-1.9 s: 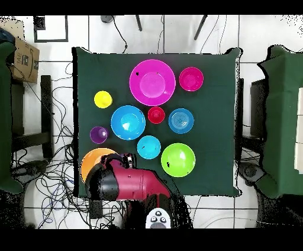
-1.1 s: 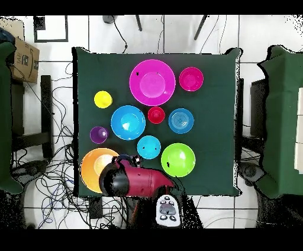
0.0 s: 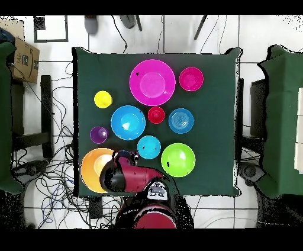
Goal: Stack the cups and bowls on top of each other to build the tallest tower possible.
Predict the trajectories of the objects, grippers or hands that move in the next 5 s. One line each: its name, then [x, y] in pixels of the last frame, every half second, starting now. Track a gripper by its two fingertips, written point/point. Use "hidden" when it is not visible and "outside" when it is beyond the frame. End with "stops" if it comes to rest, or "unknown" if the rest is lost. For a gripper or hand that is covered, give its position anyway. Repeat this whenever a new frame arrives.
gripper: [126, 149]/[135, 150] [126, 141]/[134, 144] [130, 141]/[137, 146] [130, 139]/[137, 144] [125, 136]/[132, 142] [121, 136]/[128, 142] [123, 135]/[130, 141] [126, 135]/[133, 140] [128, 134]/[135, 139] [129, 135]/[136, 141] [131, 136]/[137, 141]

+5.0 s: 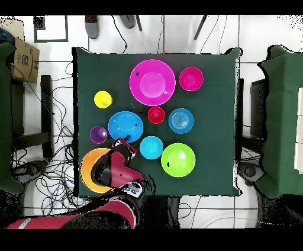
large blue bowl: [125, 127] [126, 130] [126, 129] [125, 122] [125, 121] [125, 121] [123, 118] [121, 116] [119, 115] [117, 113] [113, 111]
yellow cup: [103, 99] [103, 99] [103, 99] [103, 99] [103, 99] [103, 99] [103, 99] [102, 98] [100, 97] [97, 97] [96, 94]
gripper: [131, 136]/[137, 141] [131, 136]/[137, 142] [131, 135]/[137, 141] [130, 132]/[136, 137] [129, 129]/[135, 134] [127, 127]/[134, 132] [129, 129]/[132, 131] [131, 127]/[131, 127] [130, 127]/[130, 127] [131, 120]/[131, 120] [128, 117]/[128, 117]

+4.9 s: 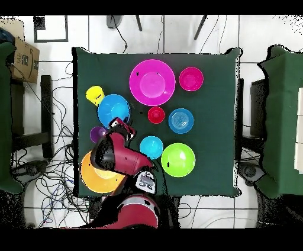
large blue bowl: [114, 111] [111, 111] [111, 113] [113, 116] [113, 118] [113, 118] [112, 122] [120, 130] [148, 138] [160, 142] [158, 152]
yellow cup: [96, 96] [98, 88] [107, 86] [116, 86] [121, 87] [119, 87] [113, 86] stops
gripper: [129, 118]/[129, 118] [126, 117]/[126, 117] [127, 119]/[127, 119] [129, 123]/[129, 123] [129, 125]/[129, 125] [129, 125]/[129, 125] [129, 127]/[129, 127] [132, 139]/[132, 139] [160, 144]/[160, 144] [177, 148]/[177, 148] [175, 155]/[175, 155]

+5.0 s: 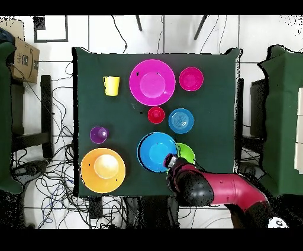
large blue bowl: [158, 152] [158, 167] [158, 177] [157, 175] [156, 162] [162, 148] [169, 137] [170, 133] [171, 129] [173, 124] [174, 119]
red cup: [156, 115] [156, 115] [156, 115] [156, 115] [156, 115] [156, 115] [156, 115] [155, 114] [152, 114] [149, 114] [149, 114]
gripper: [175, 155]/[175, 155] [173, 169]/[173, 169] [174, 179]/[174, 179] [171, 176]/[171, 176] [171, 160]/[171, 160] [177, 146]/[177, 146] [185, 135]/[185, 135] [185, 130]/[185, 130] [186, 128]/[186, 128] [187, 124]/[187, 124] [188, 121]/[188, 121]

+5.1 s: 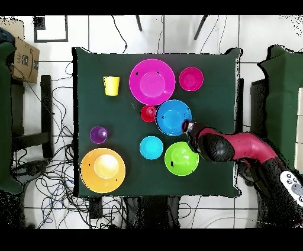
large blue bowl: [174, 118] [162, 119] [149, 119] [145, 118] [152, 117] [176, 117] [176, 118] [170, 119] [169, 118] [169, 115] [172, 109]
red cup: [149, 114] [140, 111] [133, 111] stops
small translucent blue bowl: hidden [174, 117] [181, 114] [181, 114] [181, 114] hidden hidden [176, 116] [176, 115] [176, 113] hidden
gripper: [188, 120]/[188, 120] [179, 117]/[179, 117] [163, 116]/[163, 116] [144, 113]/[144, 113] [176, 115]/[176, 115] [197, 116]/[197, 116] [192, 114]/[192, 114] [184, 117]/[184, 117] [183, 117]/[183, 117] [183, 113]/[183, 113] [186, 107]/[186, 107]

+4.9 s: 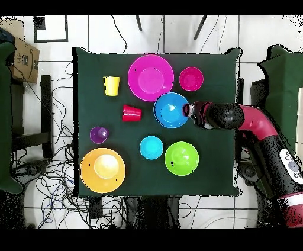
large blue bowl: [171, 110] [173, 107] [174, 106] [176, 108] [180, 109] [181, 109] stops
gripper: [185, 108]/[185, 108] [187, 104]/[187, 104] [188, 104]/[188, 104] [190, 104]/[190, 104] [195, 105]/[195, 105] [196, 105]/[196, 105] [196, 106]/[196, 106] [196, 106]/[196, 106] [196, 107]/[196, 107] [196, 107]/[196, 107] [193, 107]/[199, 107]

